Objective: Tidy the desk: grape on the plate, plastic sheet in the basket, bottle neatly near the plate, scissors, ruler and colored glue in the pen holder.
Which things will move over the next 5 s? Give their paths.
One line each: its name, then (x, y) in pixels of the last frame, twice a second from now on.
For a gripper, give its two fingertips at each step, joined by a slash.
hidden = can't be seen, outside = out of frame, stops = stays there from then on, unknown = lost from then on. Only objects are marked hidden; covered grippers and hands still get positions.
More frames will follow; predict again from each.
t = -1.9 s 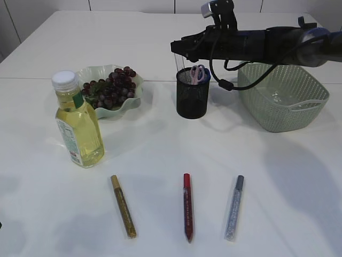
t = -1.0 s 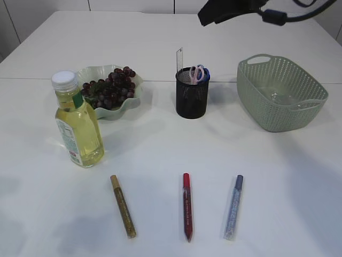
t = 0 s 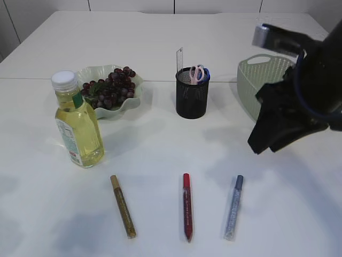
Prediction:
silver glitter glue pen: (234, 208) (234, 208) (234, 208) (234, 208) (234, 208) (232, 207) (221, 170) (198, 77) (190, 45) (189, 42) (187, 66)
robot's left gripper: outside outside outside outside outside outside outside/(0, 211) outside outside outside outside
robot's right gripper: (252, 151)/(267, 151) (230, 141)/(247, 146) (227, 162)/(246, 167) (227, 190)/(246, 194) (223, 199)/(241, 203) (229, 200)/(236, 202) (222, 177)/(226, 178) (193, 64)/(196, 66) (190, 19)/(192, 20) (187, 29)/(189, 29) (185, 44)/(189, 43)

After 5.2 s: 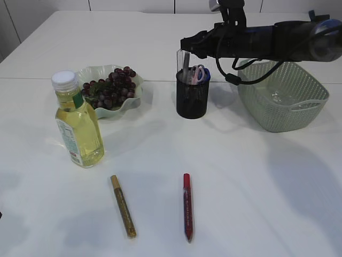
red glitter glue pen: (188, 207) (188, 207) (188, 207) (188, 207) (188, 207) (188, 207) (188, 207) (187, 207) (188, 170) (191, 105) (194, 41)
clear plastic ruler: (181, 80) (186, 81) (192, 84) hidden hidden hidden hidden hidden hidden hidden (196, 88)
robot's left gripper: outside outside/(0, 215) outside/(8, 197) outside/(10, 194) outside/(13, 187) outside/(15, 180) outside/(15, 180) outside/(15, 180) outside/(14, 183) outside/(12, 189) outside/(11, 196)
robot's right gripper: (182, 45)/(190, 43) (186, 40)/(196, 42) (204, 61)/(218, 62) (180, 132)/(197, 130) (182, 159)/(202, 158) (177, 187)/(195, 186) (176, 199)/(195, 199) (181, 199)/(189, 199) (175, 174)/(181, 175) (176, 61)/(180, 64) (195, 14)/(199, 15)

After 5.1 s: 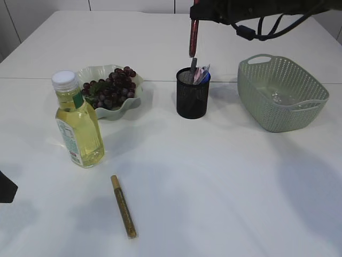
red glitter glue pen: (194, 25) (191, 44) (190, 80) (190, 89) (190, 89) hidden hidden hidden (190, 89) stops
gold glitter glue pen: (123, 207) (123, 207) (123, 207) (123, 207) (123, 207) (123, 207) (123, 207) (123, 207) (123, 207) (124, 206) (126, 194)
robot's left gripper: outside/(13, 196) outside/(13, 199) outside/(13, 199) outside/(13, 200) outside/(14, 198) outside/(7, 199) outside/(3, 202) outside/(2, 203) stops
robot's right gripper: (192, 16)/(196, 17) (187, 36)/(190, 36) (183, 41)/(191, 40) (196, 31)/(207, 34) (166, 78)/(182, 77) (114, 149)/(132, 144) (105, 195)/(123, 188) (109, 196)/(126, 189) (111, 204)/(128, 198) (115, 206)/(128, 200) (119, 204)/(125, 202)

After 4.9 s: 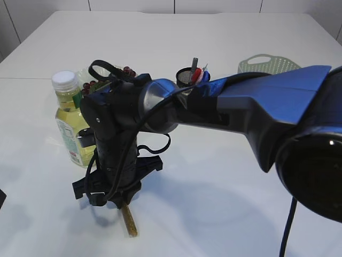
gold glitter glue pen: (124, 206) (132, 157) (154, 84) (171, 48) (183, 30) (186, 43) (190, 92) stops
robot's left gripper: outside/(1, 204) outside/(1, 205) outside/(1, 205) outside/(5, 205) outside/(4, 209) outside/(4, 209) outside/(4, 209) outside/(4, 209) outside/(4, 209) outside outside
robot's right gripper: (119, 204)/(125, 201) (126, 164)/(132, 163) (149, 78)/(153, 80) (181, 16)/(184, 18) (179, 30)/(182, 29) (182, 40)/(185, 39) (176, 41)/(184, 39) (205, 49)/(216, 49) (286, 47)/(302, 44) (324, 45)/outside outside

